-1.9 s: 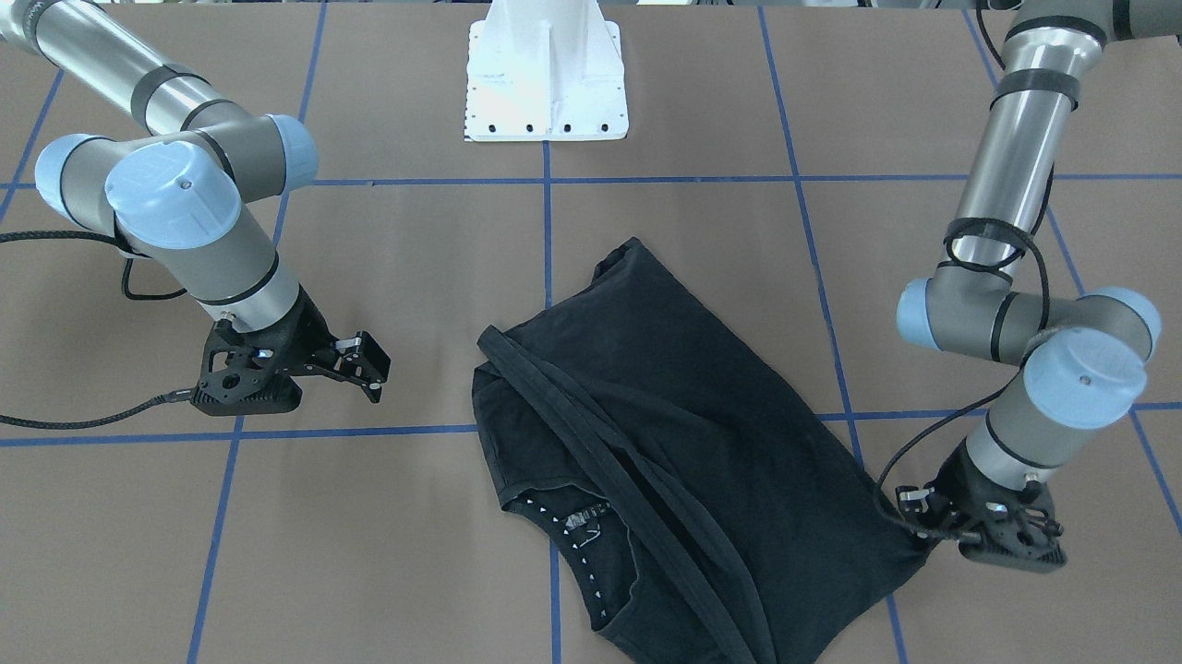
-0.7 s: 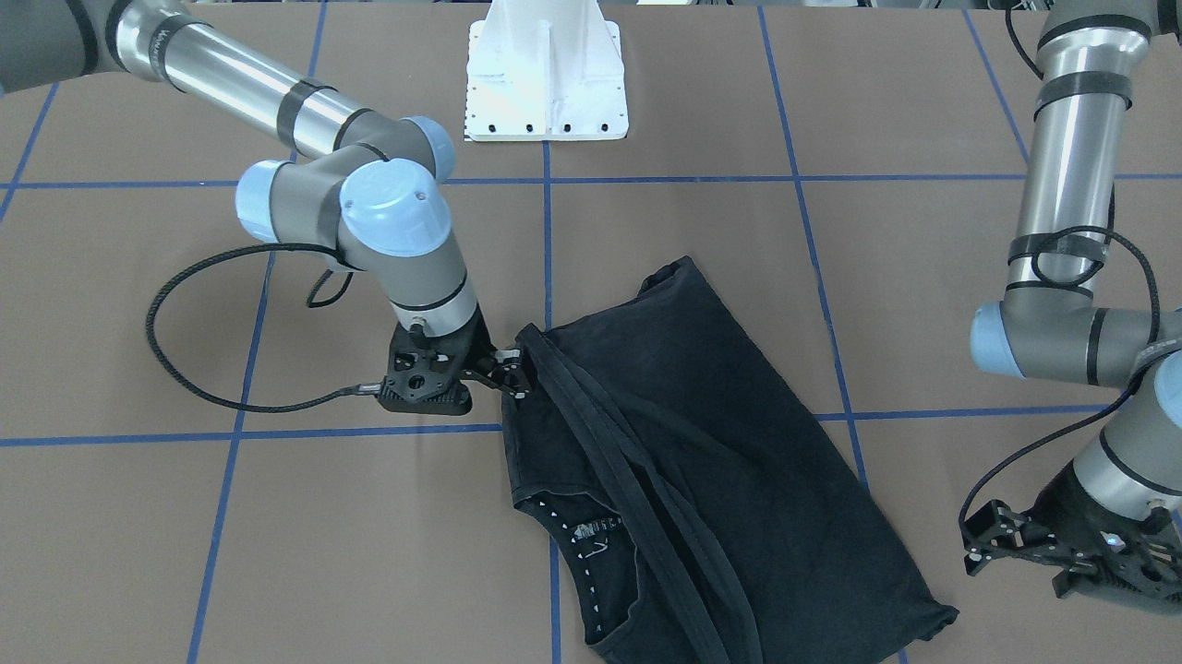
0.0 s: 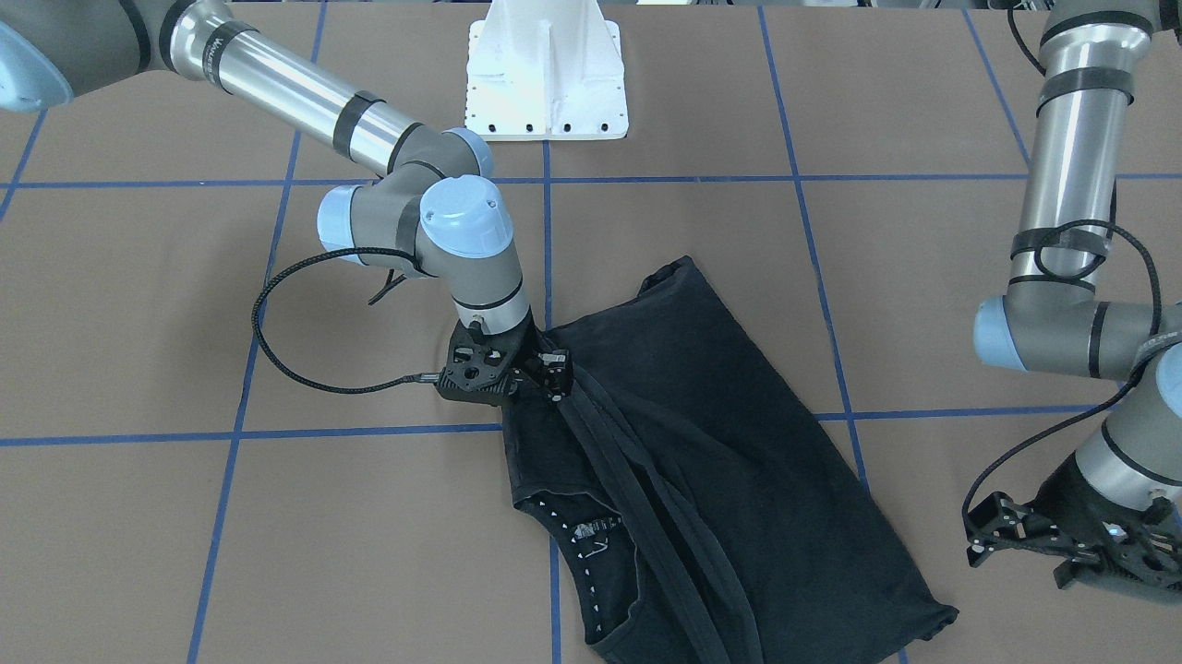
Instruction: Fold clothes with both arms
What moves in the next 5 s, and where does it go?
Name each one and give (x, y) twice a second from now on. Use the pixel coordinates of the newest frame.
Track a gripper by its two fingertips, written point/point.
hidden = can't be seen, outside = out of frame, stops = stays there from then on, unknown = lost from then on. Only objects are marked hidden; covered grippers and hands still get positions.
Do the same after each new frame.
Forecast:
black T-shirt: (704, 494) (704, 494) (685, 480) (664, 465) (643, 450) (619, 425) (595, 399) stops
robot's right gripper: (553, 408)/(498, 402) (542, 405)/(492, 399) (537, 403)/(505, 399) (522, 395)/(520, 395) (496, 321)/(493, 321) (478, 260)/(475, 260) (478, 238)/(475, 239) (491, 242)/(460, 242) (537, 259)/(475, 262) (559, 273)/(499, 281) (551, 283)/(497, 292)

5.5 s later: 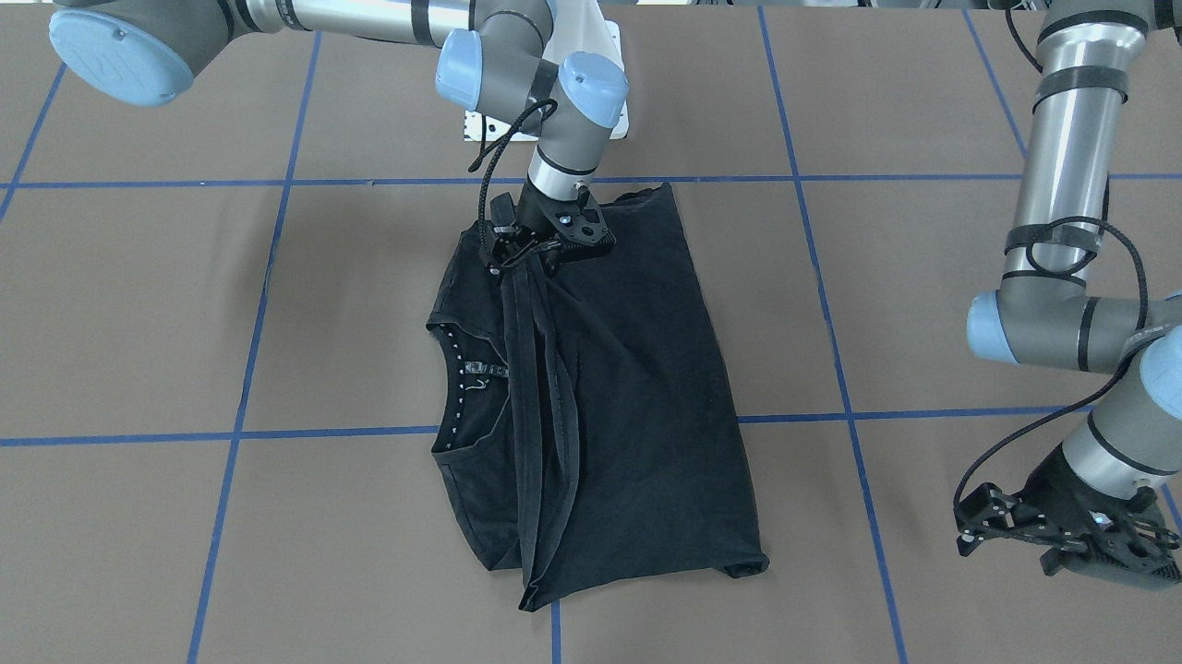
robot's right gripper: (546, 274)/(497, 283) (533, 270)/(485, 279) (506, 266)/(458, 275) (465, 257)/(415, 266) (441, 244)/(387, 253) (509, 265)/(449, 273) (547, 316)/(490, 324) (534, 301)/(479, 309) (530, 292)/(476, 300) (521, 299)/(467, 306) (487, 310)/(431, 319)

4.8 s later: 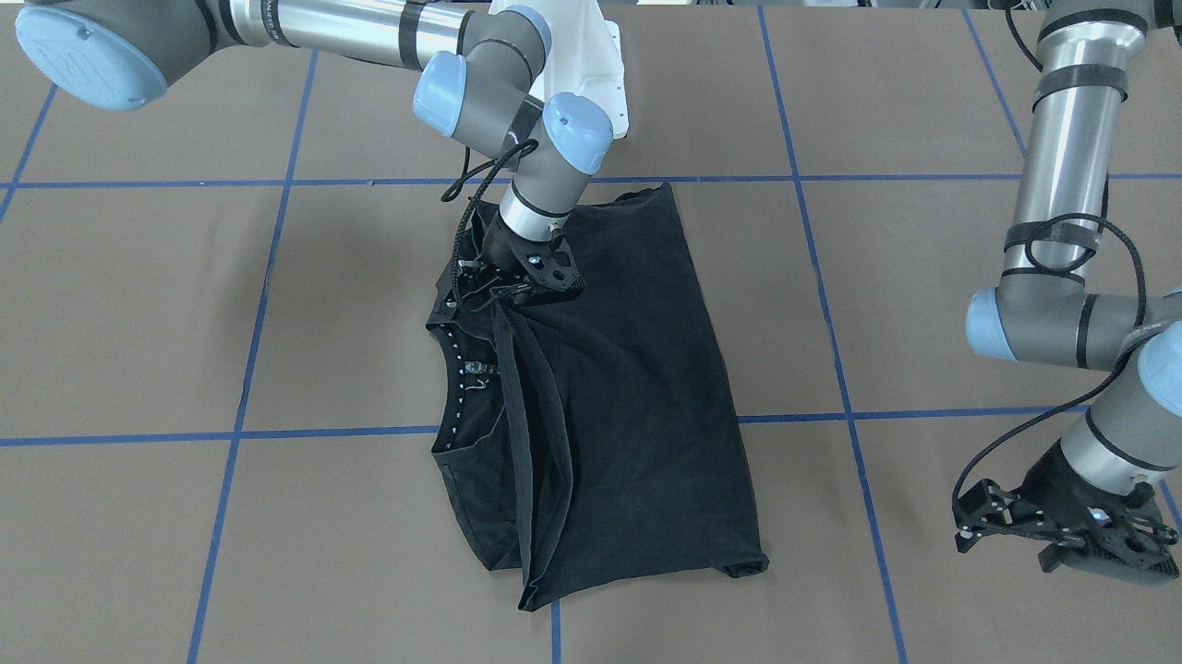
robot's left gripper: (1039, 566)/(961, 547) (1037, 566)/(959, 546) (1034, 565)/(956, 545) (1032, 564)/(954, 545) (1030, 562)/(953, 542) (1027, 561)/(950, 541) (1026, 560)/(949, 541) (1024, 560)/(947, 541) (989, 536)/(916, 520) (862, 423)/(803, 408) (765, 302)/(715, 289)
robot's right gripper: (507, 308)/(451, 316) (438, 301)/(378, 311) (427, 287)/(366, 298) (508, 342)/(445, 354) (558, 426)/(493, 439) (566, 467)/(500, 481) (527, 484)/(461, 501) (471, 467)/(402, 487) (454, 418)/(379, 429) (431, 327)/(362, 333) (445, 266)/(381, 270)

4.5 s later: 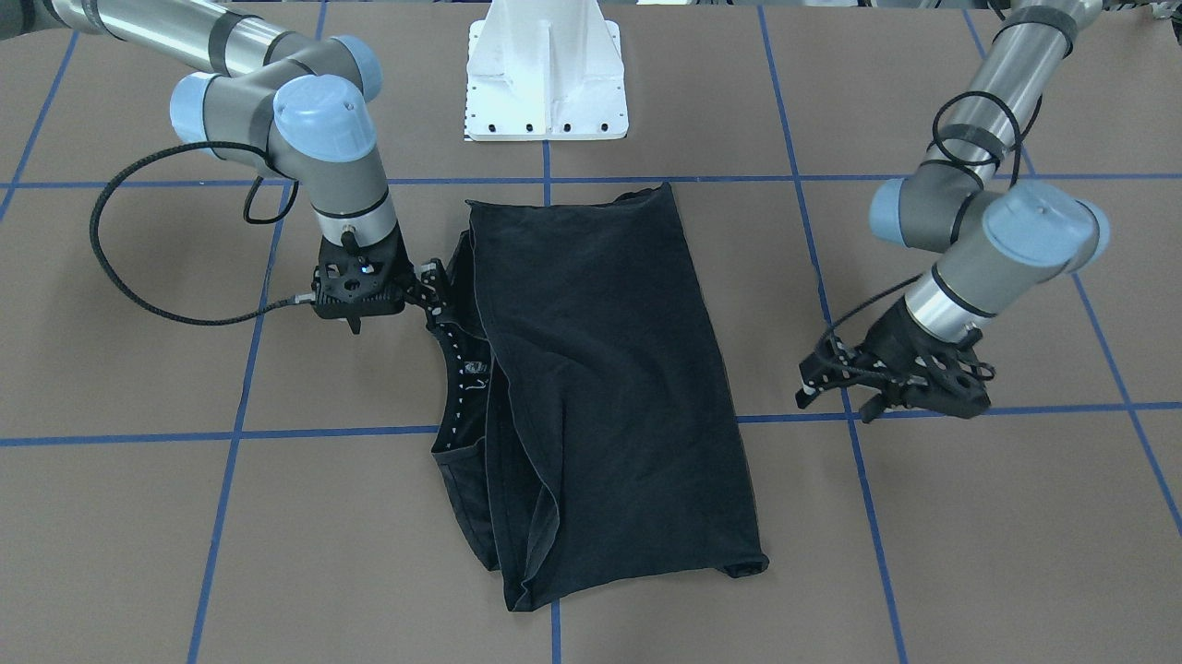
robot's left gripper: (859, 419)/(800, 405) (763, 300)/(713, 287) (697, 219)/(652, 210) (687, 209)/(644, 205) (666, 199)/(639, 198) (651, 198)/(648, 198) (659, 200)/(643, 199) (660, 202)/(646, 201) stops
robot's right gripper: (431, 325)/(362, 331) (446, 266)/(381, 269) (454, 257)/(391, 261) (456, 256)/(393, 260) (456, 255)/(393, 259) (457, 254)/(394, 258) (460, 252)/(397, 256) (461, 251)/(399, 255) (468, 246)/(407, 248) (482, 237)/(425, 235) (488, 237)/(435, 235)

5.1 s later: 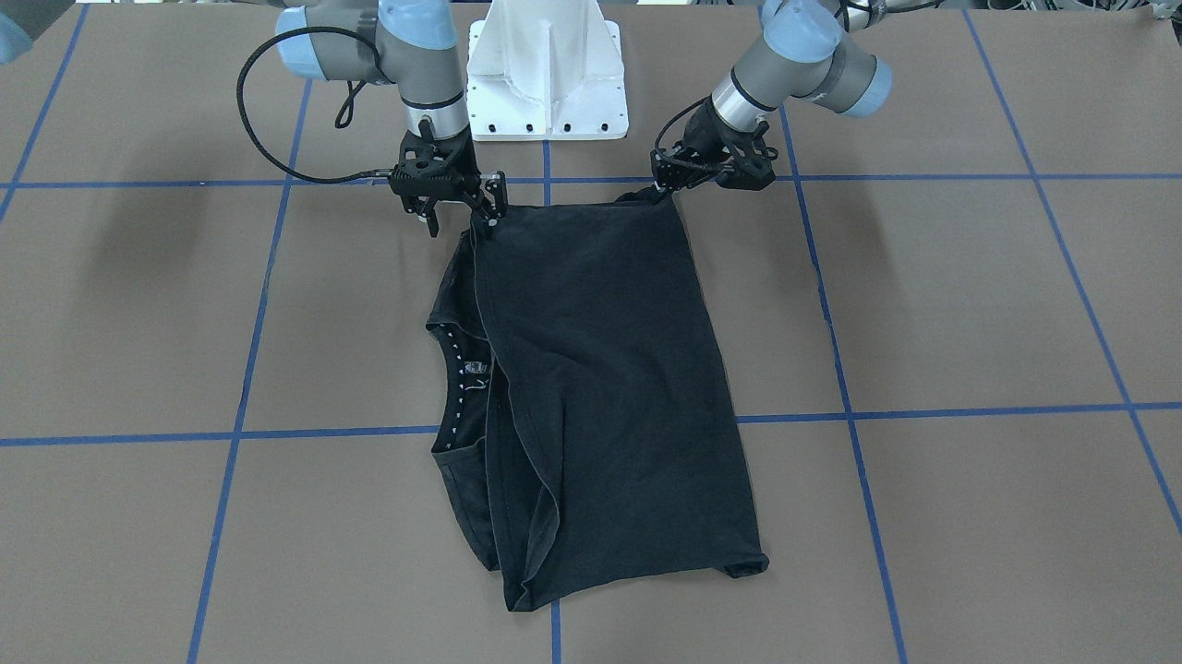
black T-shirt: (595, 398) (595, 398) (595, 398) (595, 398) (581, 362) (568, 324) (558, 305) (558, 337) (558, 368) (559, 387) (559, 402)
robot's left gripper: (654, 202)/(653, 202) (654, 202)/(653, 202) (654, 202)/(652, 202) (653, 202)/(652, 202) (648, 177)/(647, 177) (653, 117)/(652, 117) (644, 154)/(642, 154) (659, 248)/(657, 248) (678, 331)/(676, 331) (687, 397)/(685, 397) (704, 433)/(701, 433)
robot's right gripper: (489, 238)/(437, 235) (493, 247)/(456, 245) (485, 251)/(460, 250) (475, 249)/(473, 249) (474, 222)/(472, 222) (463, 141)/(461, 141) (466, 159)/(463, 159) (483, 246)/(480, 246) (484, 318)/(480, 317) (476, 390)/(473, 390) (463, 431)/(460, 430)

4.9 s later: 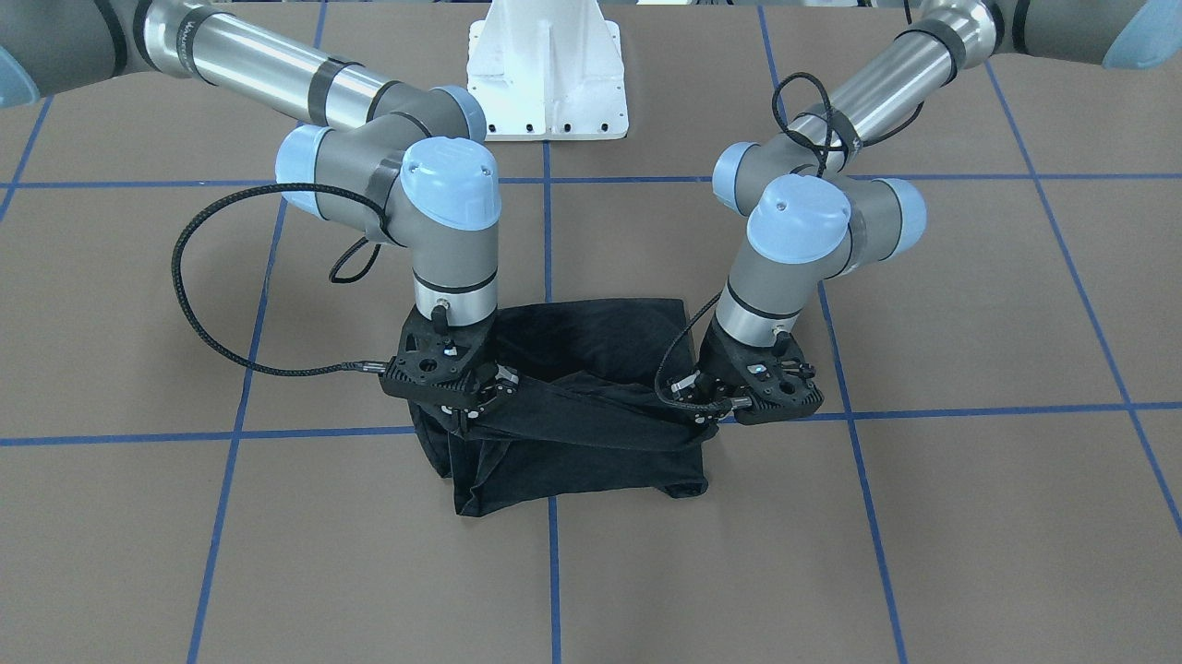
robot's left gripper: (701, 429)/(698, 430) (729, 438)/(690, 441) (778, 418)/(709, 411) (799, 411)/(730, 402) (801, 411)/(732, 402) (801, 411)/(732, 402) (800, 410)/(731, 400) (848, 390)/(777, 378) (1029, 369)/(947, 351) outside/(1157, 298) outside
robot's right gripper: (464, 426)/(461, 425) (469, 460)/(445, 456) (519, 434)/(449, 427) (568, 388)/(498, 385) (570, 403)/(518, 400) (490, 492)/(489, 491) (443, 565)/(439, 565) (430, 551)/(360, 551) (286, 449)/(196, 459) (82, 355)/outside outside

